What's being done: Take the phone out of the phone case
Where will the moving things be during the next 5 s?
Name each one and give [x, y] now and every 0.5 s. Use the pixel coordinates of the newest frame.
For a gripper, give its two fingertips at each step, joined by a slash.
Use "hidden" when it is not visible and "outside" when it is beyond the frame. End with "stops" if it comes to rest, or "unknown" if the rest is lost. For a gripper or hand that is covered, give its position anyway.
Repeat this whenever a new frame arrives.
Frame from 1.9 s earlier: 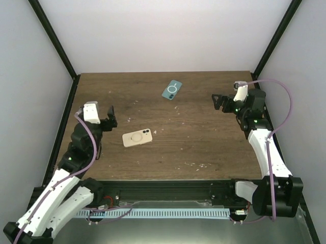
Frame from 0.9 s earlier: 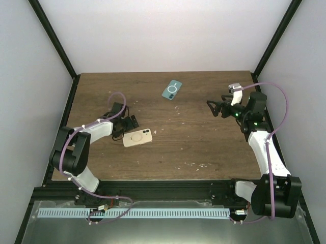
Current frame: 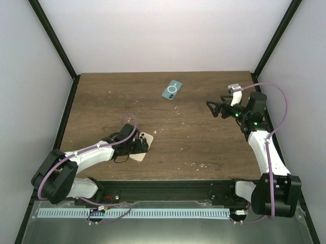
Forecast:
black-screened phone: [142, 147] [142, 147] [142, 147] [142, 147] [142, 147] [156, 129] [163, 121] [166, 120] [169, 121] [170, 119] [172, 116]
beige phone case: [142, 147] [142, 147] [142, 147] [142, 147] [142, 147] [156, 129] [163, 121] [166, 120] [169, 121] [170, 119] [171, 116]
robot's left gripper: [132, 149]/[149, 146] [131, 142]/[149, 144] [136, 142]/[152, 145] [137, 142]/[152, 146] [138, 142]/[151, 146] [150, 125]/[163, 127] [160, 112]/[168, 115] [165, 113]/[170, 116] [167, 114]/[171, 118] stops
robot's right gripper: [207, 102]/[221, 97] [207, 102]/[221, 97] [214, 105]/[227, 102] [215, 105]/[227, 103] [215, 105]/[227, 103] [212, 107]/[222, 105] [184, 124]/[187, 114] [173, 132]/[171, 122] [176, 137]/[169, 127] [173, 137]/[167, 128] [170, 136]/[167, 129]

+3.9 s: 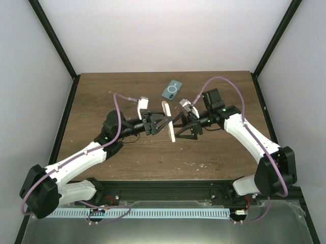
black-screened phone: [169, 121] [170, 119] [171, 117] [174, 113] [174, 114] [173, 114] [171, 116] [164, 121] [157, 133] [157, 139] [158, 141]
beige phone case: [169, 121] [170, 119] [171, 117] [173, 113] [173, 114] [173, 114] [171, 116] [164, 121] [157, 133] [157, 139] [158, 141]
robot's left gripper: [167, 114]/[171, 118] [167, 114]/[171, 118] [168, 113]/[172, 117] [155, 108]/[166, 109] [164, 113]/[173, 114] [171, 112]/[175, 112] [172, 112]/[173, 112] [159, 111]/[160, 111] [156, 133]/[156, 134] [157, 136]/[157, 137] [157, 138]/[157, 139]
robot's right gripper: [176, 136]/[169, 126] [174, 137]/[168, 127] [171, 136]/[168, 129] [171, 128]/[177, 119] [172, 129]/[181, 118] [172, 130]/[181, 118] [172, 129]/[182, 117] [167, 135]/[176, 117] [171, 152]/[170, 140] [175, 159]/[172, 150] [174, 159]/[172, 152]

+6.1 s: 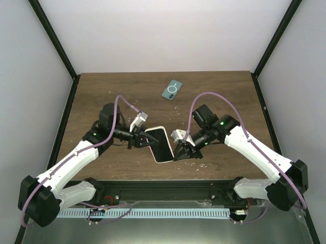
black-screened phone: [159, 144] [160, 144] [161, 144] [161, 143] [160, 140] [160, 137] [161, 136] [160, 133] [164, 131] [170, 131] [173, 134]
beige phone case: [159, 144] [160, 144] [161, 144] [161, 143] [160, 140] [160, 137] [161, 136] [161, 133] [165, 131] [171, 131] [174, 134]
robot's left gripper: [159, 141]/[159, 143] [160, 141]/[159, 142] [161, 141]/[160, 142] [161, 141]/[161, 142] [161, 137]/[161, 138] [161, 134]/[161, 135] [161, 135]/[161, 137] [159, 126]/[159, 128] [133, 118]/[143, 119] [143, 136]/[157, 143] [157, 138]/[168, 146]
robot's right gripper: [174, 160]/[172, 157] [174, 159]/[173, 156] [175, 159]/[173, 154] [175, 157]/[173, 153] [173, 151]/[172, 141] [170, 143]/[171, 135] [167, 144]/[165, 136] [164, 139]/[164, 138] [168, 139]/[168, 139] [174, 136]/[174, 136] [176, 141]/[176, 141]

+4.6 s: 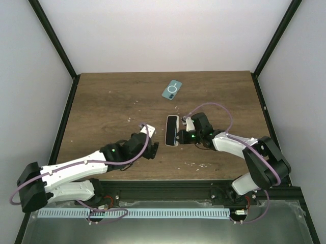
black-screened phone: [172, 131] [172, 134] [169, 134] [167, 135] [166, 135] [165, 135] [159, 133] [155, 130] [173, 125] [196, 120] [192, 119]
beige phone case: [172, 131] [173, 134] [170, 134] [168, 134] [168, 134] [169, 135] [180, 124] [195, 109] [207, 112] [215, 118] [215, 119]
robot's left gripper: [144, 137]/[158, 143] [159, 138]/[169, 146] [166, 142]/[175, 150] [166, 143]/[172, 149] [165, 141]/[170, 147] [165, 140]/[166, 142] [159, 133]/[160, 133] [152, 133]/[152, 134] [175, 127]/[175, 127] [194, 122]/[194, 123] [198, 126]/[200, 128]
robot's right gripper: [174, 137]/[175, 137] [175, 141]/[176, 141] [173, 141]/[173, 141] [169, 143]/[170, 143] [169, 144]/[169, 144] [167, 142]/[167, 142] [173, 139]/[174, 139] [190, 117]/[191, 117] [216, 125]/[217, 125] [219, 125]/[220, 125] [220, 124]/[226, 125]

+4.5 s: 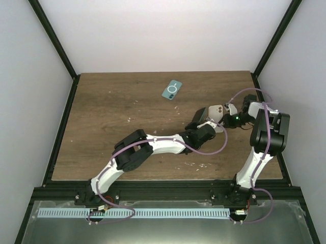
black-screened phone: [197, 119] [192, 119] [187, 118] [183, 118] stops
robot's left gripper: [197, 122]/[197, 123] [198, 125]/[200, 127] [184, 119]/[184, 119] [180, 122]/[188, 130] [163, 98]/[179, 104] [159, 90]/[173, 94] [158, 88]/[172, 91] [164, 94]/[177, 97] [165, 97]/[177, 100] [159, 103]/[170, 105] [142, 107]/[156, 107]
robot's right gripper: [218, 125]/[221, 126] [221, 124]/[227, 125] [222, 121]/[228, 122] [220, 121]/[228, 121] [216, 117]/[223, 114] [214, 118]/[220, 117] [213, 120]/[218, 119] [212, 120]/[217, 120] [212, 121]/[217, 121] [212, 120]/[217, 121] [190, 102]/[200, 98]

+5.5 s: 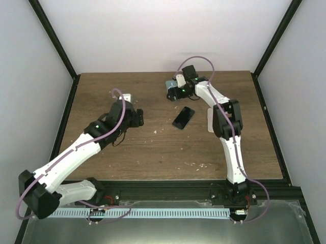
phone in blue case: [173, 89] [173, 90] [172, 90] [171, 90] [152, 123] [168, 148] [174, 157] [176, 158] [177, 158] [170, 139] [165, 123]
robot's left gripper: [127, 112]/[143, 111] [122, 118]/[138, 118] [123, 120]/[139, 120] [124, 121]/[139, 121] [124, 132]/[138, 133] [144, 151]/[156, 161] [166, 157]/[171, 169] [178, 159]/[178, 162] [178, 158]/[178, 159] [168, 140]/[169, 141] [164, 122]/[165, 122]
robot's right gripper: [168, 98]/[181, 94] [167, 97]/[181, 94] [168, 96]/[183, 92] [167, 97]/[178, 92] [154, 130]/[161, 121] [171, 153]/[174, 144] [180, 164]/[182, 154] [182, 165]/[183, 155] [180, 155]/[181, 141] [187, 111]/[196, 97] [184, 126]/[185, 120]

